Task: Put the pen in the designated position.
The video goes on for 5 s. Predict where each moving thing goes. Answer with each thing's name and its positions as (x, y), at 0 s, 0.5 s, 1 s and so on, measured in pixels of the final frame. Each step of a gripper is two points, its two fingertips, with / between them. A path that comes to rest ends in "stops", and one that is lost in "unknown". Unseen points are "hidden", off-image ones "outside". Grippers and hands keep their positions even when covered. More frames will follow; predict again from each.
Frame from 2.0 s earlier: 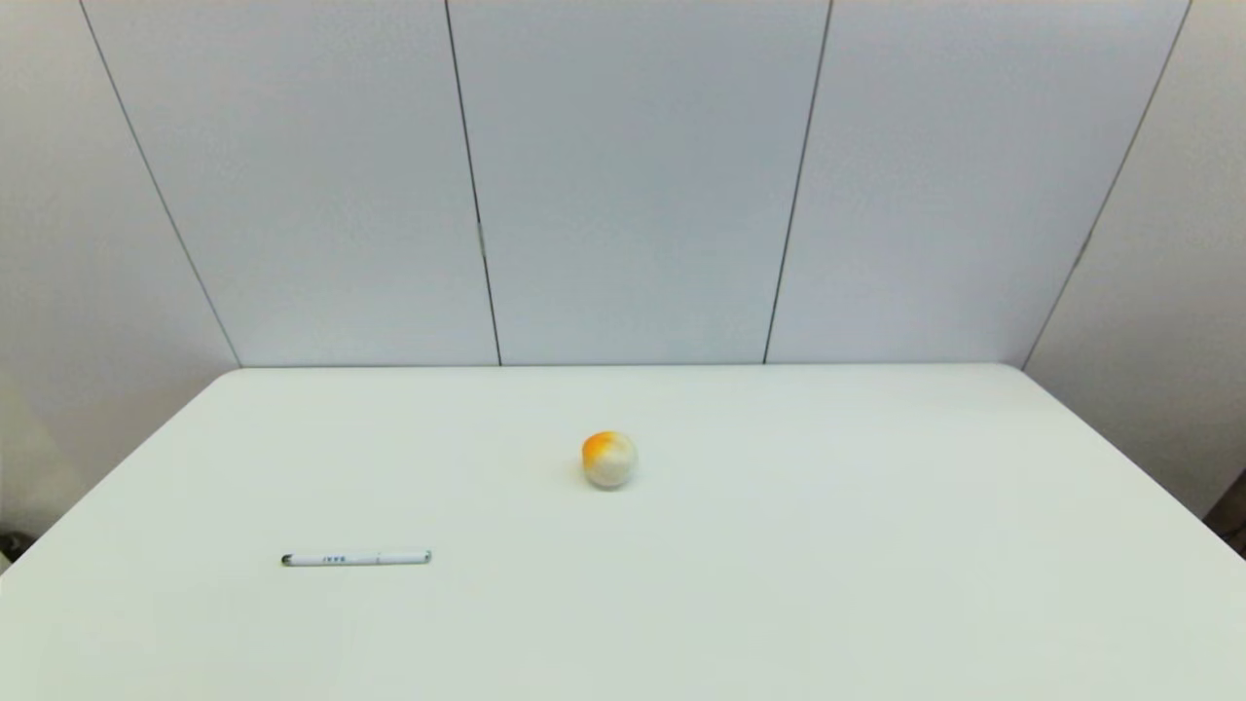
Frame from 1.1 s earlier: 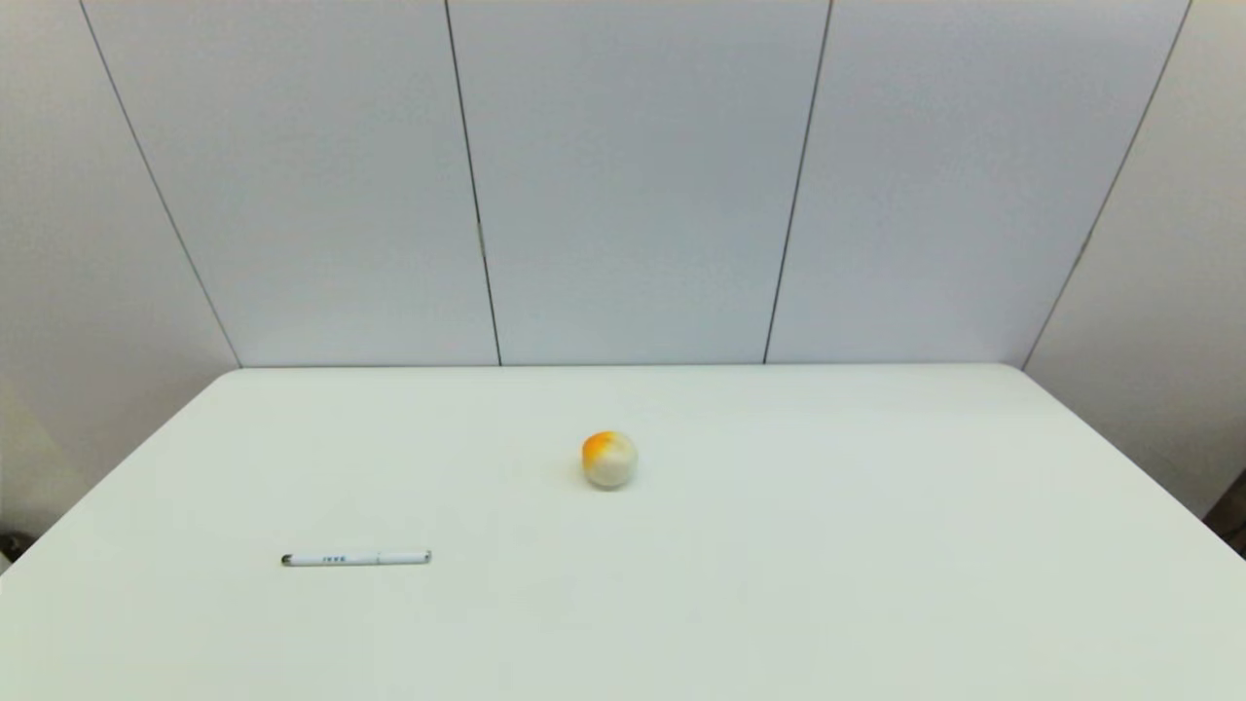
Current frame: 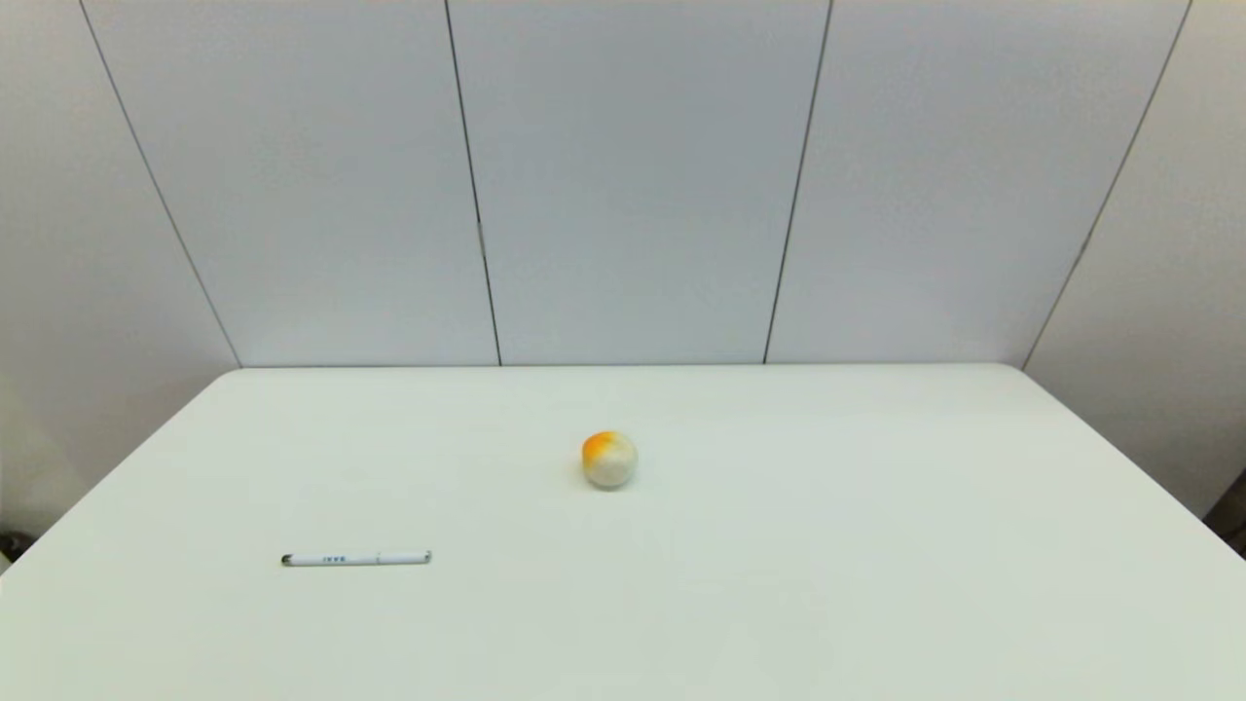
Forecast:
robot's left gripper: outside outside outside outside/(47, 544) outside/(88, 392) (70, 346)/(203, 409) (195, 356)/(271, 457) (247, 363)/(286, 482) (302, 459)/(282, 599) (326, 473)/(295, 598) (345, 497)/(314, 608)

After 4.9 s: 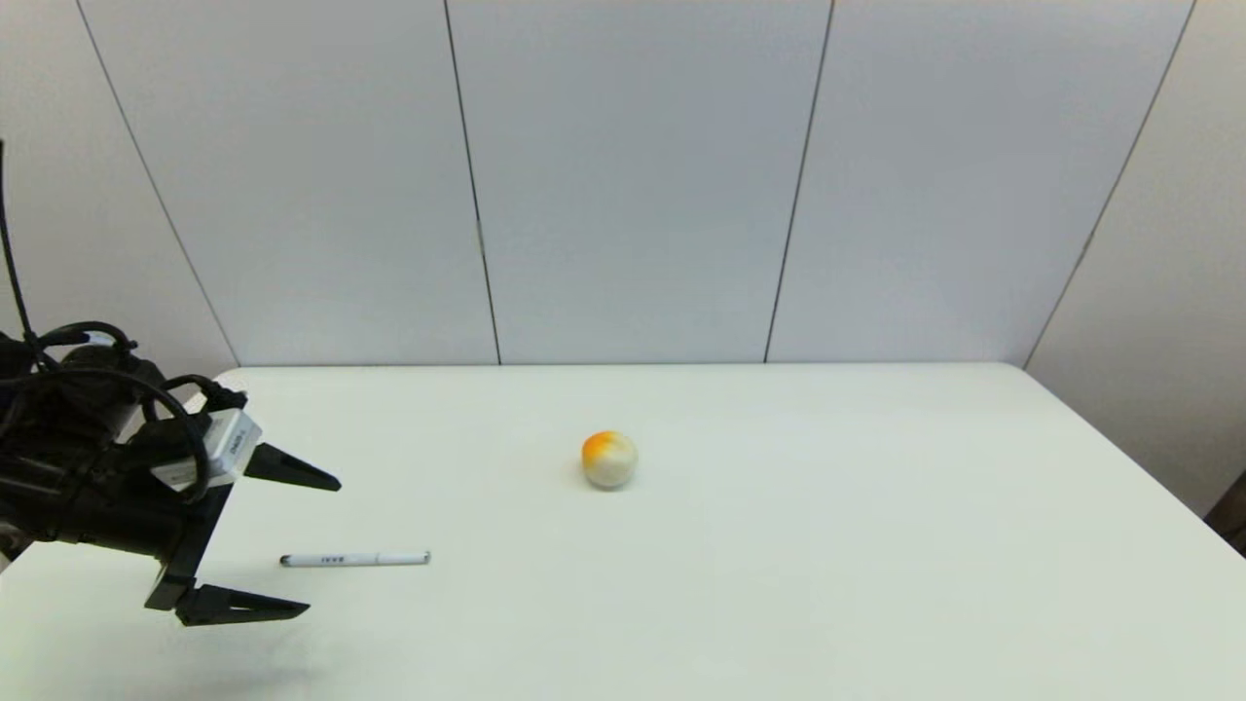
white pen: (356, 559) (356, 559) (356, 559) (356, 559) (354, 565) (352, 571) (348, 570) (343, 560) (346, 542) (402, 493) (511, 446)
robot's left gripper: (342, 493)/(311, 607) (351, 505)/(322, 611) (361, 522)/(331, 625) (376, 527)/(346, 627) (377, 530)/(347, 630) (371, 553)/(355, 604) (364, 575)/(363, 580) (360, 569)/(359, 574) (361, 547)/(360, 552) (415, 497)/(413, 502) (528, 446)/(527, 452)

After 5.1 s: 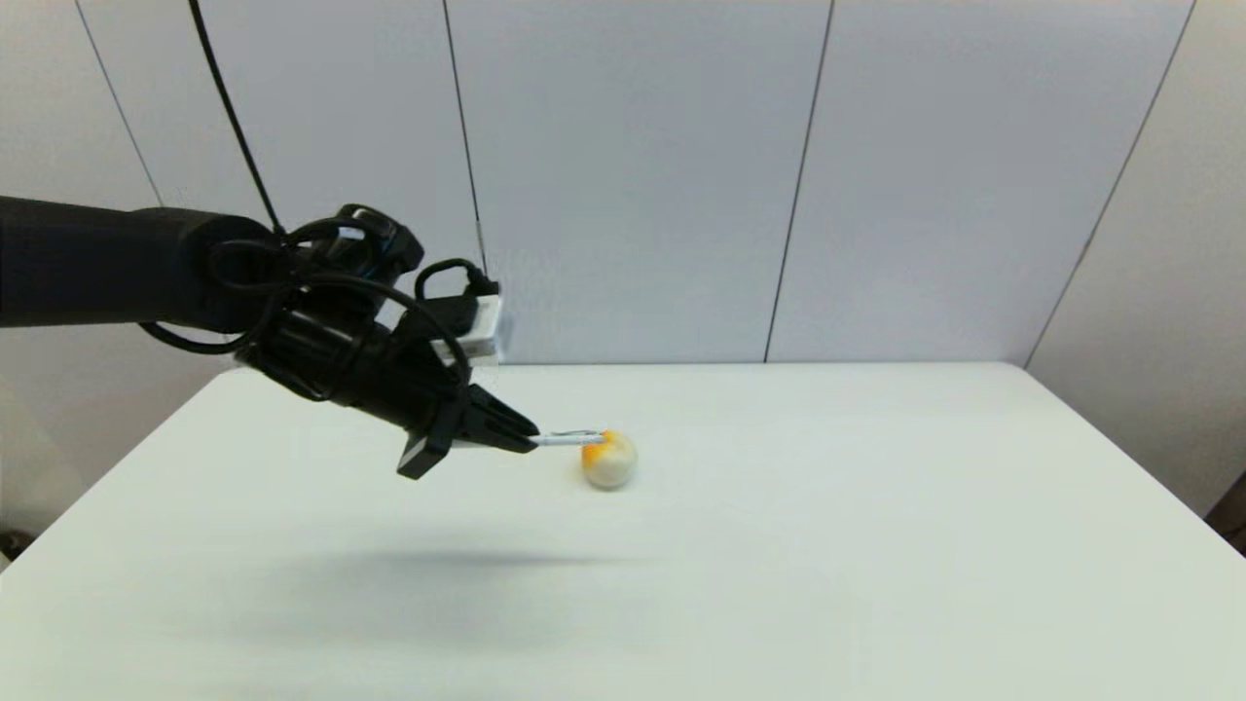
white pen: (528, 440) (664, 400) (744, 382) (820, 365) (813, 381) (785, 405) (757, 428) (751, 436) (744, 443) stops
robot's left gripper: (543, 440)/(542, 445) (675, 398)/(675, 403) (818, 402)/(820, 408) (852, 373)/(856, 377) (824, 378)/(828, 381) (800, 418)/(804, 422) (771, 431)/(774, 435) (757, 439)/(760, 443) (758, 444)/(760, 447) stops

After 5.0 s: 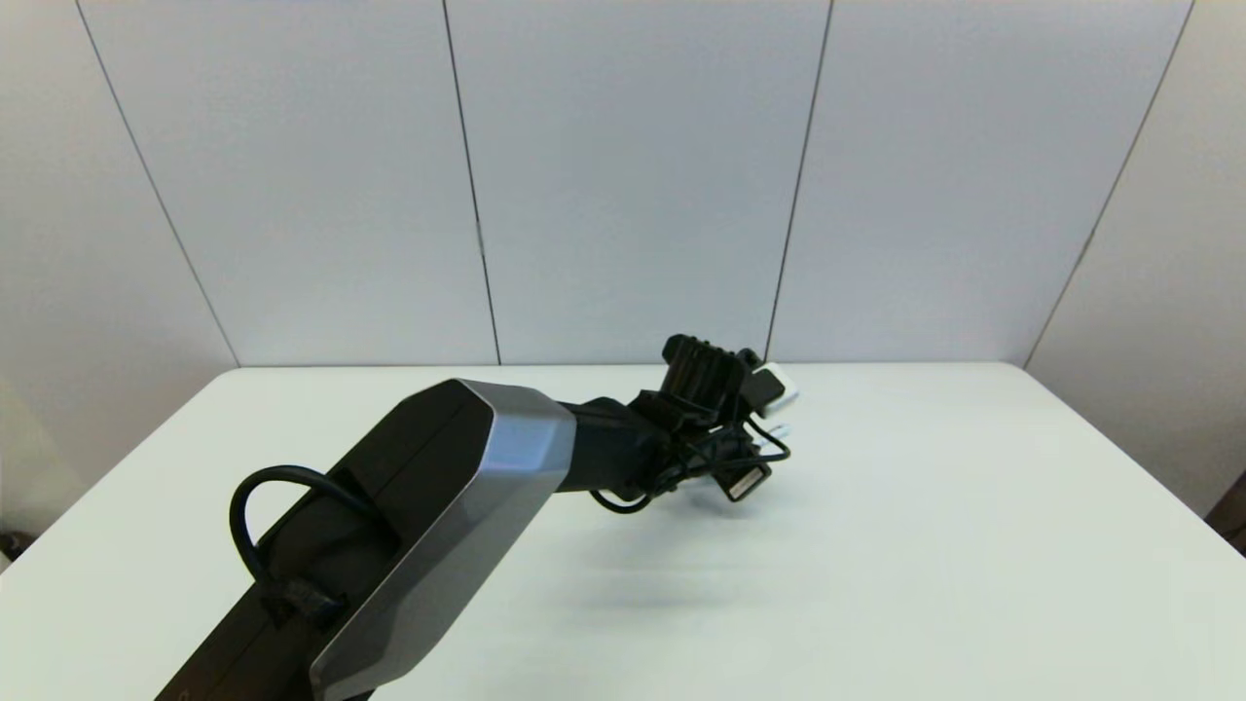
robot's left gripper: (753, 448)/(757, 453) (739, 432)/(766, 466) (736, 407)/(775, 457) (730, 312)/(788, 374) (630, 142)/(719, 211) (321, 44)/(437, 108) (71, 73)/(221, 123) (44, 259)/(190, 294) outside/(139, 441) outside/(99, 584) outside

